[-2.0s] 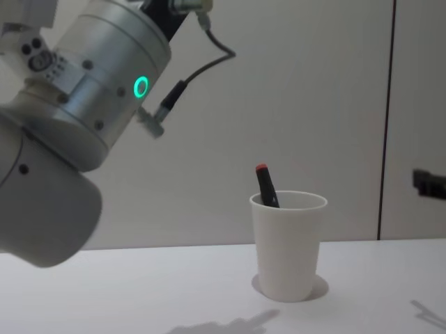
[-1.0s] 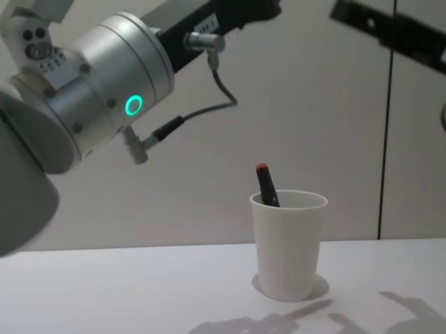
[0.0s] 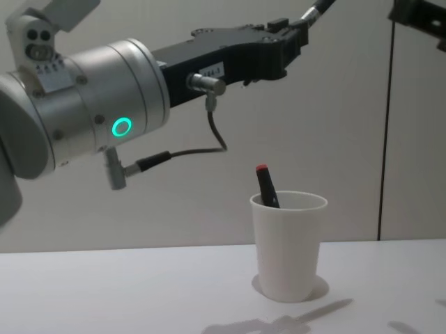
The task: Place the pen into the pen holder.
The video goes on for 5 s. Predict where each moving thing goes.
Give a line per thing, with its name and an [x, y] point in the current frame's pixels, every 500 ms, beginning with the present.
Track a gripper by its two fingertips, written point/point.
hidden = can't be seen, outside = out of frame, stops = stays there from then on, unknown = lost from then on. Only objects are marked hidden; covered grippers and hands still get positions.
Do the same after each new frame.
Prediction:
right gripper: [399, 10]/[445, 36] [408, 0]/[440, 0] [394, 0]/[407, 26] [331, 0]/[349, 43] [301, 0]/[322, 50] [306, 0]/[322, 37] [313, 0]/[326, 28] [328, 0]/[342, 37] [333, 0]/[346, 41] [327, 0]/[341, 36] [321, 0]/[335, 41]

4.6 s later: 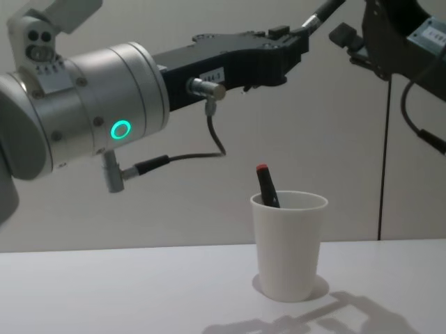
black ballpoint pen: [299, 40] [299, 40] [299, 40] [299, 40] [299, 40] [298, 40] [296, 41] [295, 41] [296, 42] [296, 42] [335, 37]
left gripper: [284, 33]/[302, 38] [284, 33]/[302, 38] [284, 33]/[302, 38] [284, 33]/[302, 38] [284, 33]/[302, 38] [284, 33]/[302, 39] [284, 33]/[302, 39] [281, 33]/[306, 39] [272, 32]/[316, 40] [258, 31]/[332, 42] [258, 31]/[332, 42]
right gripper: [326, 0]/[340, 35] [320, 0]/[334, 43] [312, 0]/[325, 42] [309, 0]/[321, 36] [306, 0]/[317, 30] [306, 1]/[314, 24] [307, 1]/[312, 17] [307, 1]/[311, 15] [307, 2]/[311, 15] [307, 2]/[311, 16] [341, 1]/[349, 10]

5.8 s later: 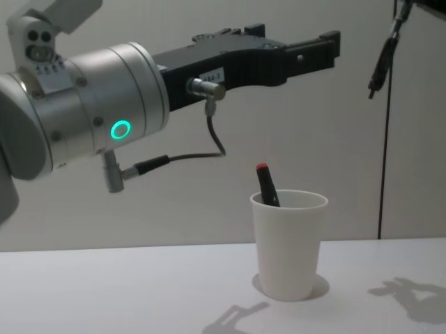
black ballpoint pen: [397, 28] [374, 64] [330, 109] [314, 122] [297, 135] [295, 162] [297, 191] [299, 221] [300, 227] stops
left gripper: [257, 31]/[332, 42] [226, 33]/[300, 45] [158, 29]/[230, 46] [135, 25]/[208, 44] [113, 21]/[186, 42] [107, 20]/[181, 41] [106, 20]/[180, 41] [105, 20]/[179, 40] [120, 59]/[191, 80] [139, 108]/[207, 130] [155, 148]/[220, 170]
right gripper: [396, 0]/[408, 0] [362, 30]/[378, 31] [314, 82]/[330, 81] [298, 94]/[314, 92] [282, 106]/[298, 104] [293, 105]/[319, 101] [310, 102]/[350, 94] [328, 99]/[381, 86] [348, 123]/[405, 110] [370, 153]/[428, 141] [387, 177]/[445, 166]

